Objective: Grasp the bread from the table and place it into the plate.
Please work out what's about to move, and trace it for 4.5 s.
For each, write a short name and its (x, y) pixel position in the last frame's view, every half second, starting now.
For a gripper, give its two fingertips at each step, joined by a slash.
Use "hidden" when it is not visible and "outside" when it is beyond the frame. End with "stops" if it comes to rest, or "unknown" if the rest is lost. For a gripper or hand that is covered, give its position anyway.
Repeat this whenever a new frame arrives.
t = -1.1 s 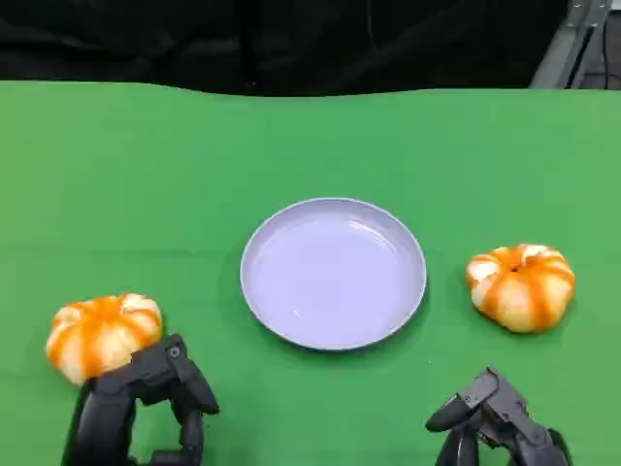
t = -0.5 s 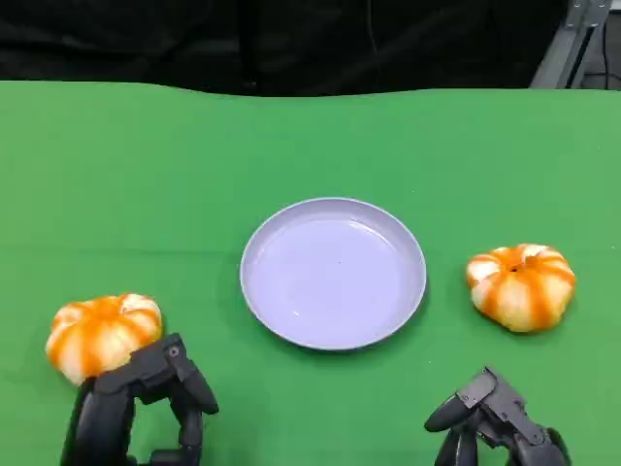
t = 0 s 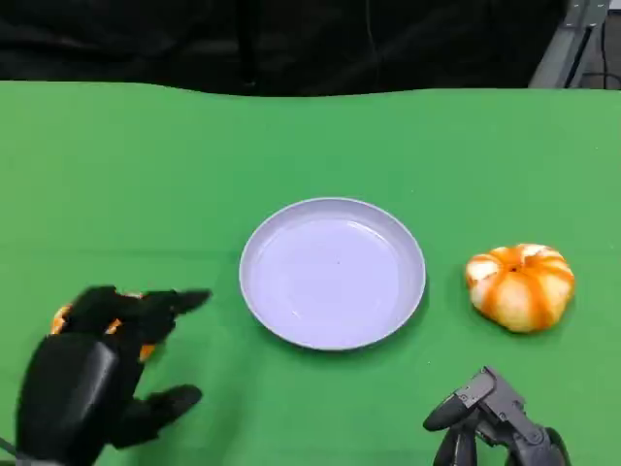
orange striped bread bun: (104, 338) (106, 338) (103, 326) (144, 296) (216, 257) (287, 219) (327, 258) (320, 290) stops
left gripper: (199, 392)/(210, 293) (158, 386)/(167, 293) (147, 352)/(152, 296) (186, 315)/(192, 273) (251, 284)/(264, 246) (316, 252)/(336, 219) (349, 291)/(378, 260) (335, 305)/(391, 212) (310, 315)/(354, 223) (248, 344)/(280, 296)

